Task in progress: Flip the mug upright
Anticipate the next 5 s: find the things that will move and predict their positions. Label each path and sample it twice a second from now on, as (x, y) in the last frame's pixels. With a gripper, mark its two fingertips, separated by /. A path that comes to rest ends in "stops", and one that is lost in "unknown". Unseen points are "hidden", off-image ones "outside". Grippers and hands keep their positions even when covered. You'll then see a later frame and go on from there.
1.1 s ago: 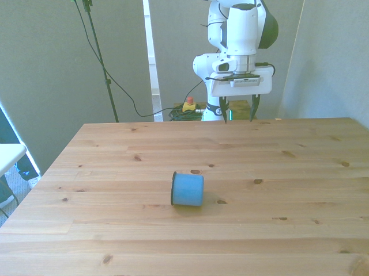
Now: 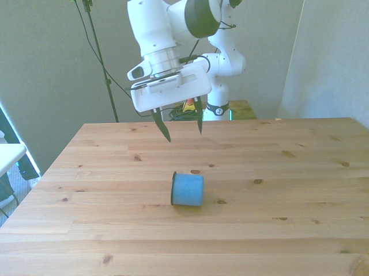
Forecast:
blue enamel mug: (187, 189) (187, 189) (187, 189) (187, 189) (187, 189) (189, 190) (190, 190) (193, 189) (196, 188) (200, 180) (206, 160)
gripper: (175, 136)/(203, 130) (157, 141)/(185, 130) (148, 167)/(173, 153) (173, 180)/(195, 163) (178, 183)/(199, 166) (188, 184)/(209, 166) (191, 185)/(211, 166) (195, 184)/(210, 169) (199, 179)/(205, 173) (209, 171)/(209, 171) (220, 147)/(220, 147)

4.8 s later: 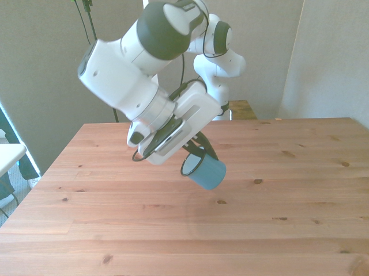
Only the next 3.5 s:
blue enamel mug: (204, 170) (209, 147) (219, 146) (227, 147) (223, 152) (220, 160) (216, 162) (216, 163)
gripper: (215, 157)/(215, 157) (222, 137)/(222, 137) (236, 140)/(236, 140) (239, 140)/(239, 140) (235, 146)/(235, 146) (232, 156)/(232, 156) (230, 157)/(230, 157) (225, 142)/(237, 140)

